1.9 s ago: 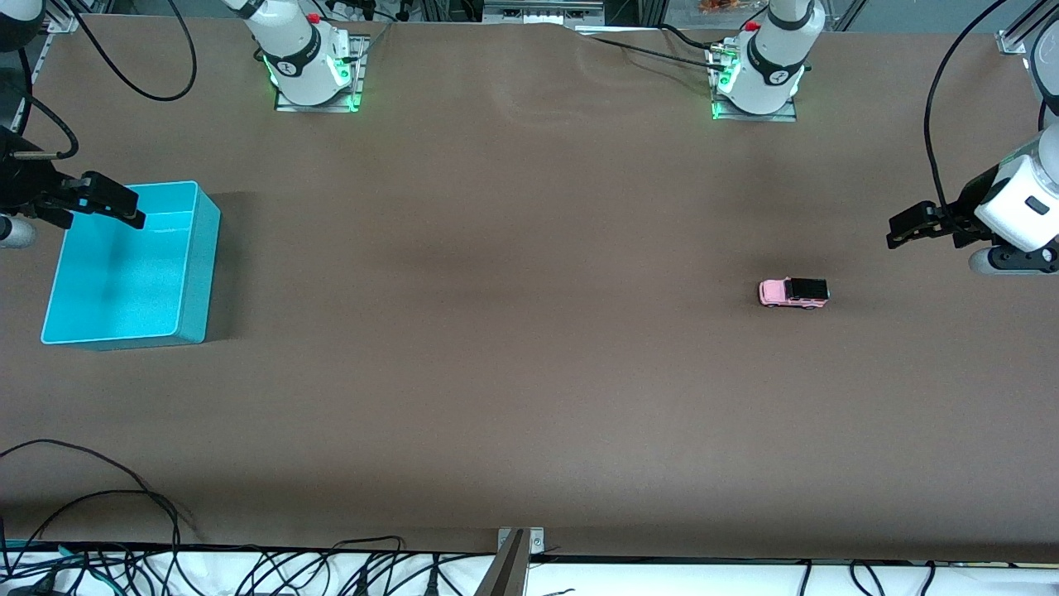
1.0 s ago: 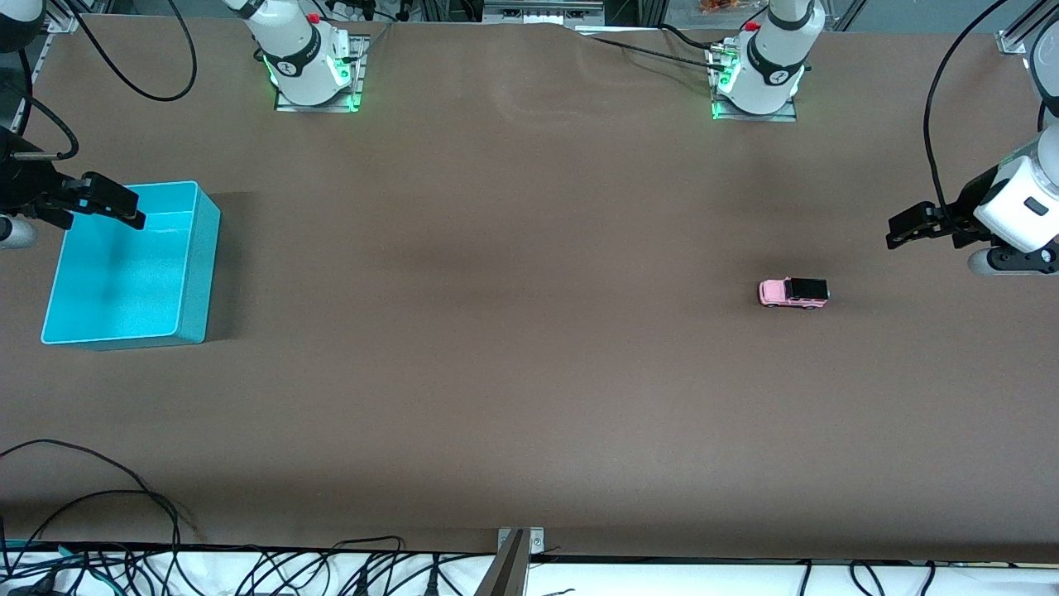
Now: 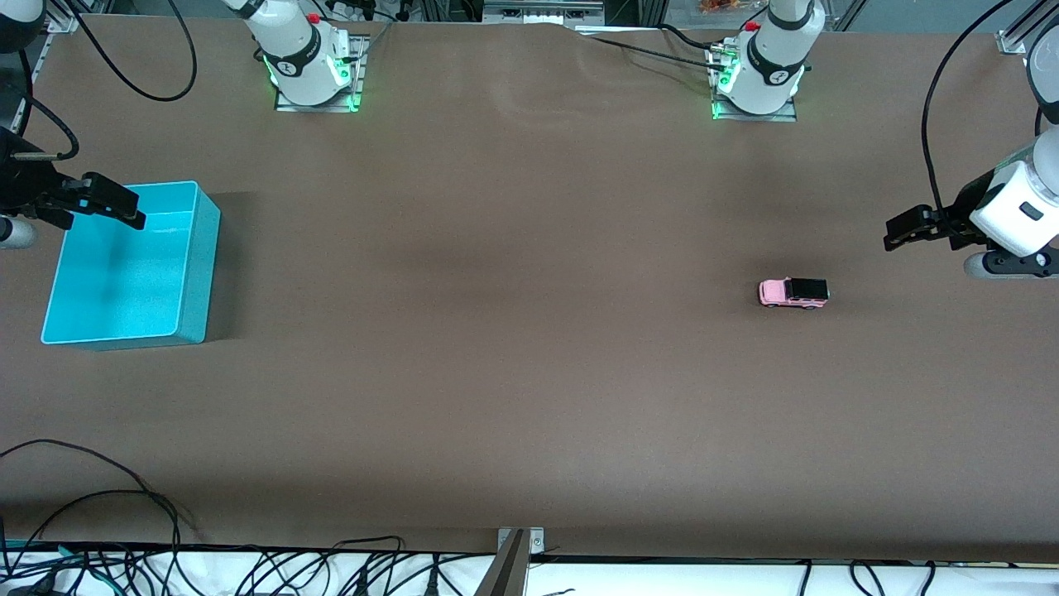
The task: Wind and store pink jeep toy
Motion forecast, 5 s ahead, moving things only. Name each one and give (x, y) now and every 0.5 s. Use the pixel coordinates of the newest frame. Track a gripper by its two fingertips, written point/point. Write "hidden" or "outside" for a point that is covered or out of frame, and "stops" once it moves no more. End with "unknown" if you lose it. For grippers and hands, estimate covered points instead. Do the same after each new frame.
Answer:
pink toy jeep: (794, 293) (794, 293) (794, 293) (794, 293) (794, 293) (794, 293) (794, 293) (794, 293) (789, 295) (765, 300) (725, 293)
right gripper: (885, 247)/(887, 223) (884, 249)/(887, 228) (884, 266)/(880, 251) (875, 305)/(860, 286) (849, 324)/(846, 265) (827, 323)/(819, 268) (818, 322)/(810, 270) (808, 319)/(800, 273) (798, 312)/(793, 281) (774, 315)/(770, 285) (733, 308)/(730, 278)

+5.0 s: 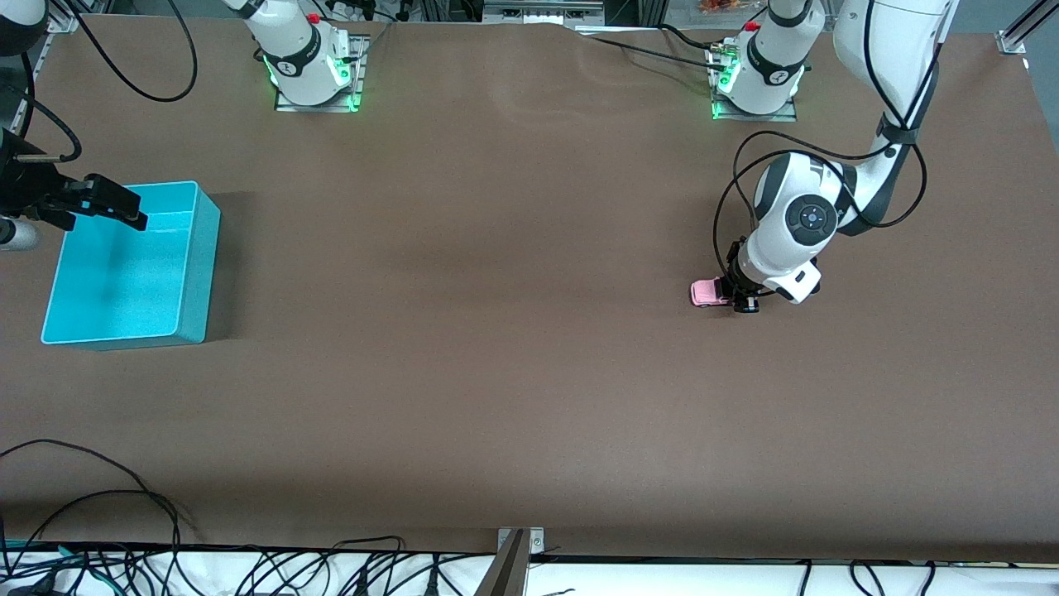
pink toy jeep: (725, 293) (731, 295) (764, 298) (801, 300) (832, 300) (831, 304) (796, 310) (748, 303) (753, 305) (793, 307) (823, 307)
right gripper: (733, 308)/(730, 278) (740, 311)/(735, 280) (773, 315)/(768, 283) (809, 316)/(804, 285) (842, 316)/(836, 285) (841, 321)/(834, 289) (806, 328)/(799, 295) (755, 321)/(750, 288) (759, 323)/(755, 290) (801, 325)/(796, 292) (831, 325)/(826, 292)

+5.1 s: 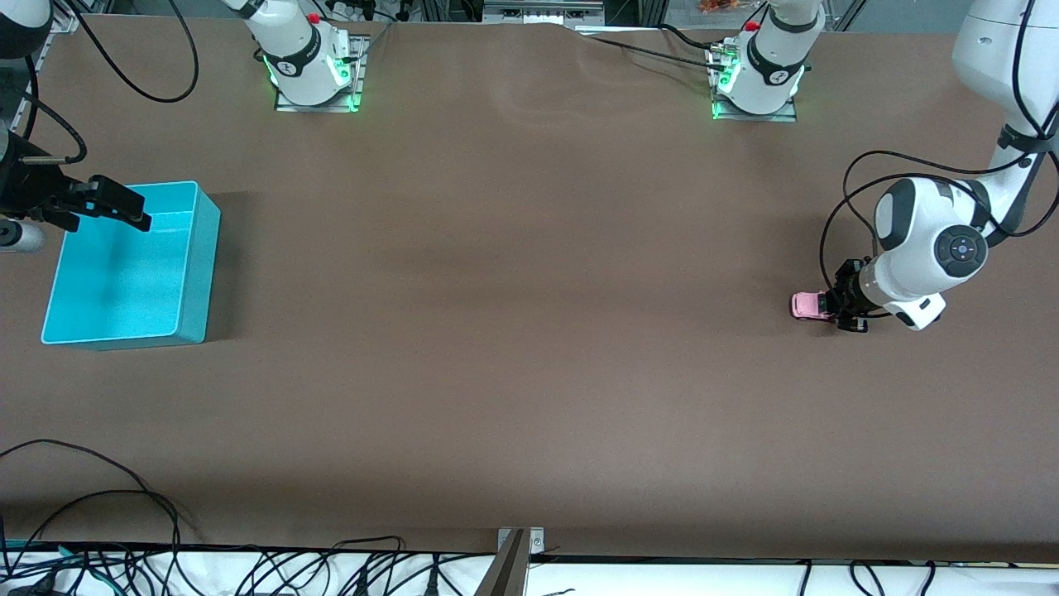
pink toy jeep: (827, 306) (847, 306) (839, 305) (793, 301) (708, 293) (604, 283) (485, 270) (373, 258) (288, 248) (250, 243) (248, 243)
right gripper: (836, 324)/(831, 291) (857, 324)/(850, 291) (875, 333)/(867, 281) (894, 338)/(894, 278) (941, 332)/(927, 304) (960, 314)/(949, 300) (947, 293)/(950, 272) (927, 285)/(932, 260) stops

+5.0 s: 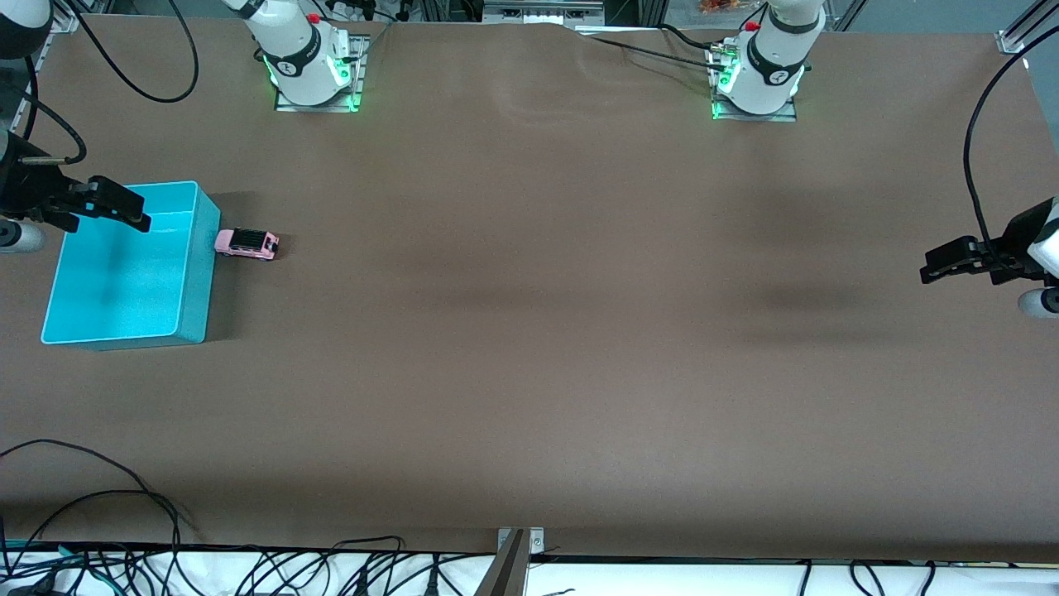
left gripper: (151, 227)/(144, 202) (150, 229)/(144, 204) (158, 231)/(152, 207) (170, 233)/(165, 209) (176, 233)/(171, 209) (181, 230)/(177, 206) (185, 230)/(182, 207) (209, 243)/(206, 222) (246, 252)/(247, 235) (266, 247)/(269, 231) (268, 244)/(274, 227)
right gripper: (922, 280)/(927, 255) (922, 279)/(927, 254) (924, 277)/(929, 252) (922, 271)/(927, 245) (916, 258)/(918, 232) (912, 247)/(914, 221) (912, 243)/(913, 217) (910, 243)/(911, 216) stops

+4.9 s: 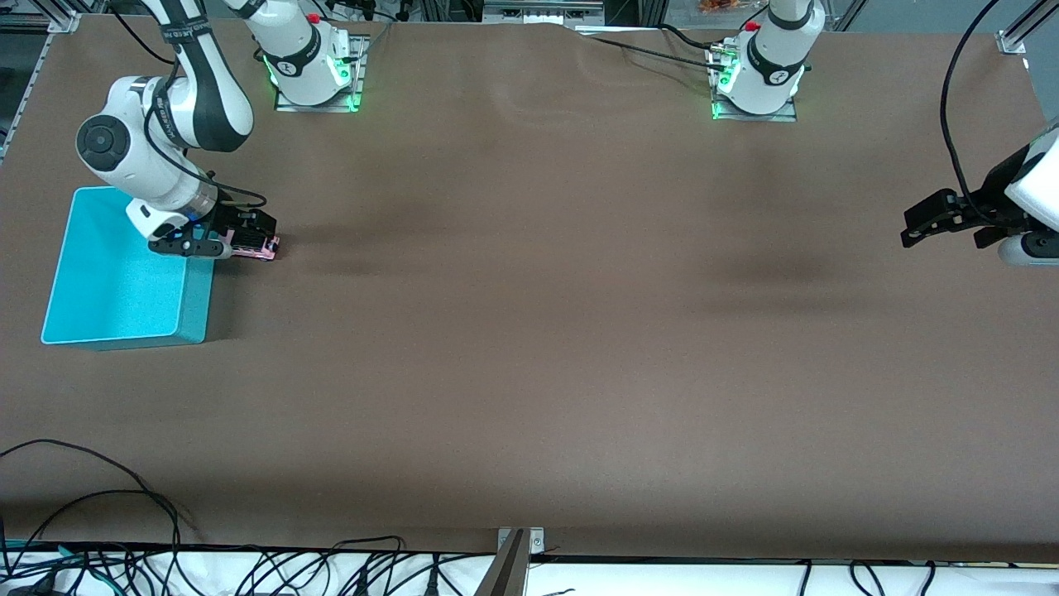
pink toy jeep: (248, 243) (248, 243) (248, 243) (248, 243) (248, 243) (248, 243) (246, 243) (242, 247) (242, 253) (227, 266) (202, 257)
left gripper: (270, 243)/(275, 225) (261, 247)/(271, 233) (247, 253)/(255, 237) (242, 255)/(248, 233) (238, 259)/(247, 228) (239, 263)/(248, 228) (241, 260)/(247, 231) (241, 260)/(244, 236) (242, 265)/(242, 242) (230, 276)/(232, 253) (210, 262)/(202, 245)

